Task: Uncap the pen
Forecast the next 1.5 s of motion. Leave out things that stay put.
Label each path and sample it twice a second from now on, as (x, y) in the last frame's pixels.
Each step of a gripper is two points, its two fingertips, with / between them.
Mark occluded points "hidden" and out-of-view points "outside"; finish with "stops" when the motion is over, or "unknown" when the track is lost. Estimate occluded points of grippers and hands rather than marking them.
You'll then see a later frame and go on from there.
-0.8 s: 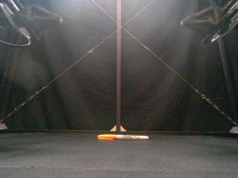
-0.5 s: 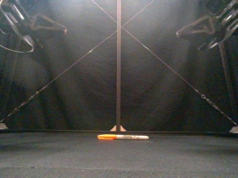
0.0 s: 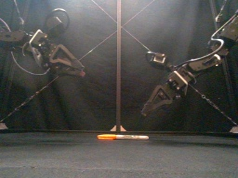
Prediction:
marker pen with orange cap: (123, 137) (123, 137) (115, 109) (114, 100)
robot's left gripper: (80, 72)/(76, 64) (82, 79)/(80, 72) (87, 85)/(85, 79) (92, 96)/(90, 91)
robot's right gripper: (144, 109)/(145, 112) (136, 129)/(137, 129) (126, 94)/(126, 96) (126, 92)/(126, 94)

